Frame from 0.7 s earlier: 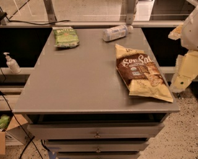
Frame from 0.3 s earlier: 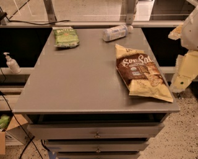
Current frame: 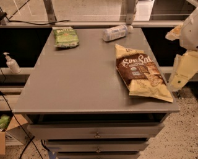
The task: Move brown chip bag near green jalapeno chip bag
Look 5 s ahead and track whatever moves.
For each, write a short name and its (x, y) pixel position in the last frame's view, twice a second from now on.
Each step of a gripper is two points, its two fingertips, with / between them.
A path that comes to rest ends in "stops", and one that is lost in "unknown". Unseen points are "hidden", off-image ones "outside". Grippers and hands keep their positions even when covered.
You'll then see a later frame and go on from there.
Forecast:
brown chip bag: (141, 74) (141, 74) (141, 74) (141, 74) (141, 74) (139, 73) (134, 70) (128, 65) (128, 64) (117, 57) (101, 45)
robot gripper: (171, 89)/(166, 38) (160, 89)/(157, 41) (155, 90)/(155, 48) (150, 93)/(154, 56) (144, 95)/(150, 63) (137, 90)/(143, 65) (133, 80)/(134, 66) (129, 69)/(131, 58) (129, 68)/(131, 59) (118, 61)/(120, 51) (102, 47)/(104, 38)

